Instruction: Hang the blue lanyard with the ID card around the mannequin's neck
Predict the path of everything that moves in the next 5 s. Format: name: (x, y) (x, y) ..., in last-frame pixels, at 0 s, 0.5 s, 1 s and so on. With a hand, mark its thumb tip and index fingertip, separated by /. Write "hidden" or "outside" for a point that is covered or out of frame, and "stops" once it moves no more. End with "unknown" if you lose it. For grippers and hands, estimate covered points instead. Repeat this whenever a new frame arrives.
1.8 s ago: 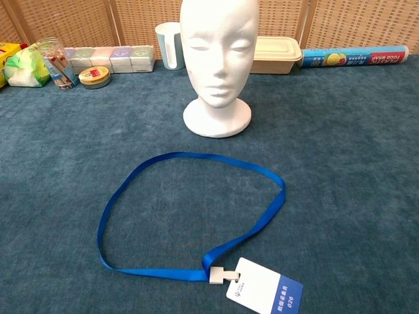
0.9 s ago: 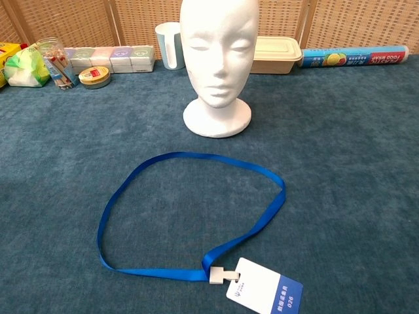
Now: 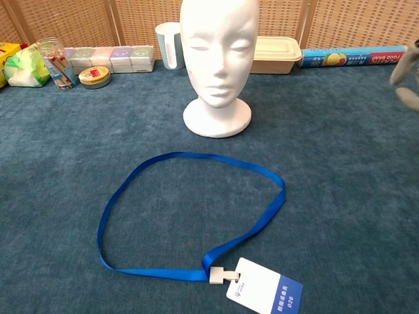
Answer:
right robot hand: (398, 91)/(393, 82) (355, 129)/(355, 119) (323, 161)/(326, 144) (307, 173)/(310, 154) (291, 180)/(294, 162) (279, 185)/(281, 168) (274, 184)/(276, 167) (266, 177)/(268, 161) (269, 173)/(271, 161) (272, 170)/(275, 164) (273, 170)/(275, 166)

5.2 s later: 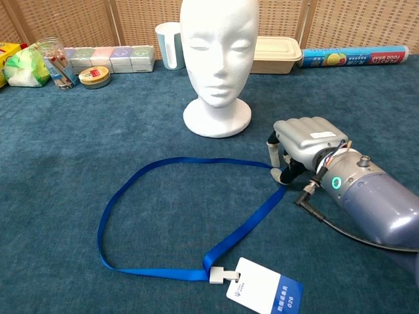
left robot hand: outside (24, 143)/(24, 123) (99, 154)/(100, 135) (124, 165)/(125, 147) (140, 172)/(141, 156) (150, 173)/(150, 159) (151, 173)/(151, 158) (148, 173)/(149, 158) (148, 171)/(149, 161) (149, 167)/(151, 160) (148, 161)/(150, 156)
right robot hand: (273, 171)/(276, 166) (266, 167)/(268, 163) (268, 166)/(271, 161) (274, 168)/(277, 163) (277, 170)/(280, 166) (279, 172)/(281, 168) (280, 174)/(282, 170) stops

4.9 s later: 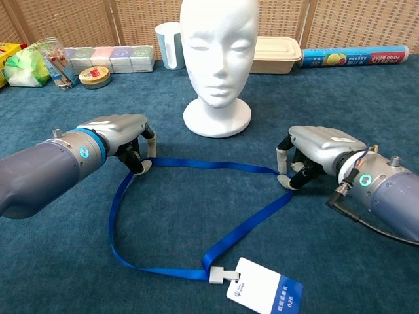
blue lanyard with ID card: (209, 239) (209, 234) (211, 215) (218, 161) (231, 99) (231, 79) (226, 71) (220, 73) (222, 74) (226, 74) (222, 76)
left robot hand: (149, 163)/(151, 158) (143, 152)/(145, 146) (131, 114)/(134, 108) (121, 46)/(124, 38) outside outside outside outside outside outside outside
right robot hand: (280, 177)/(282, 173) (274, 172)/(277, 168) (274, 132)/(276, 127) (283, 60)/(286, 53) outside outside outside outside outside outside outside

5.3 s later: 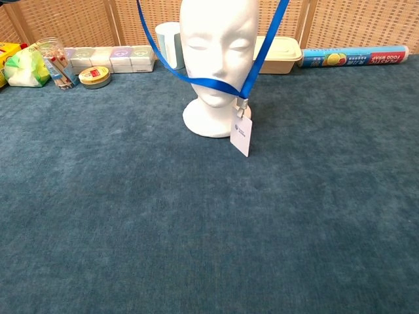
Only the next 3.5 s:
blue lanyard with ID card: (219, 77) (214, 94) (209, 132) stops

